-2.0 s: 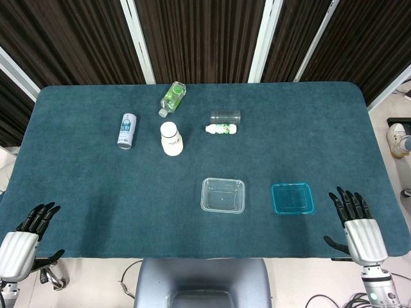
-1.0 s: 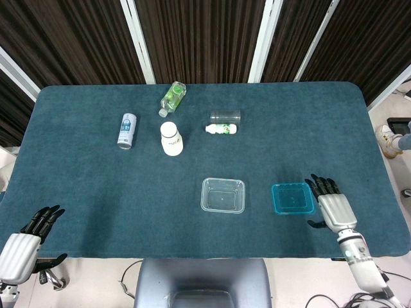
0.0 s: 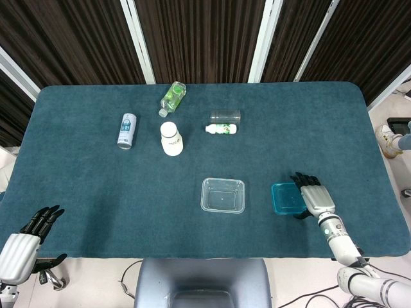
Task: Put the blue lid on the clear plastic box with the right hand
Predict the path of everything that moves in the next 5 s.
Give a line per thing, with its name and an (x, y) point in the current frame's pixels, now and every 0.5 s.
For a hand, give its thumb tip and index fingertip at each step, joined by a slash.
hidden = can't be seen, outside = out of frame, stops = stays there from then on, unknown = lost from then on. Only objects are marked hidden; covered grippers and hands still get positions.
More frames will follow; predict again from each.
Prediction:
blue plastic lid: (293, 198) (293, 198) (294, 196) (293, 194) (276, 194) (249, 194) (233, 195) (230, 194) (227, 194) (222, 196) (222, 196)
right robot hand: (293, 216)/(290, 176) (291, 216)/(288, 177) (291, 215)/(289, 178) (290, 213)/(289, 175) (274, 214)/(272, 174) (248, 214)/(245, 175) (232, 215)/(230, 176) (227, 213)/(228, 176) (224, 214)/(225, 174) (220, 215)/(222, 172) (222, 214)/(222, 171)

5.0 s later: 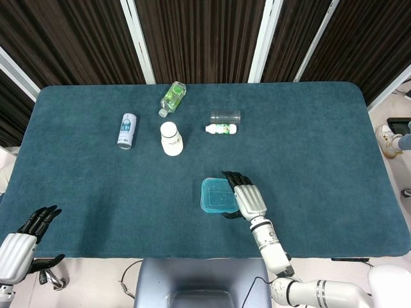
right robot hand: (222, 214)/(222, 171) (224, 216)/(223, 174) (236, 228)/(226, 186) (240, 222)/(222, 193) (236, 224)/(219, 196) (237, 226)/(220, 196) (234, 228)/(219, 197) (235, 228)/(221, 197) (235, 225)/(223, 194) (232, 227)/(221, 195) (232, 229)/(220, 197)

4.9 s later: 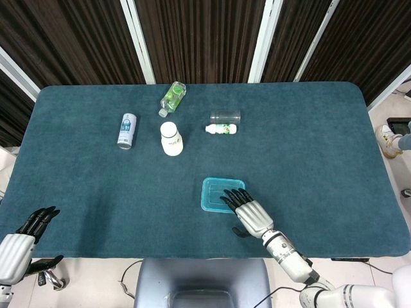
right robot hand: (232, 228)/(220, 197) (232, 231)/(219, 199) (230, 210)/(221, 193) (228, 206)/(220, 189) (227, 207)/(220, 189) (226, 205)/(220, 189) (228, 199)/(222, 189) (221, 214)/(211, 195) (217, 228)/(205, 209) (214, 228)/(202, 208) (215, 226)/(203, 207)

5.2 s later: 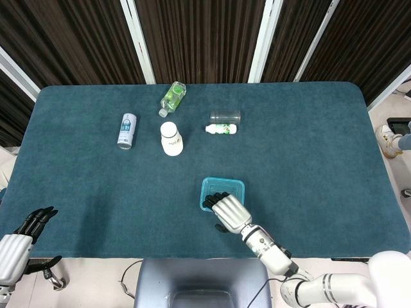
right robot hand: (215, 225)/(204, 206) (217, 222)/(206, 202) (219, 215)/(208, 193) (216, 209)/(205, 189) (214, 204)/(204, 188) (215, 198)/(206, 188) (216, 197)/(207, 188) (218, 196)/(207, 189) (218, 205)/(208, 191) (261, 217)/(251, 185) (311, 229)/(310, 188)

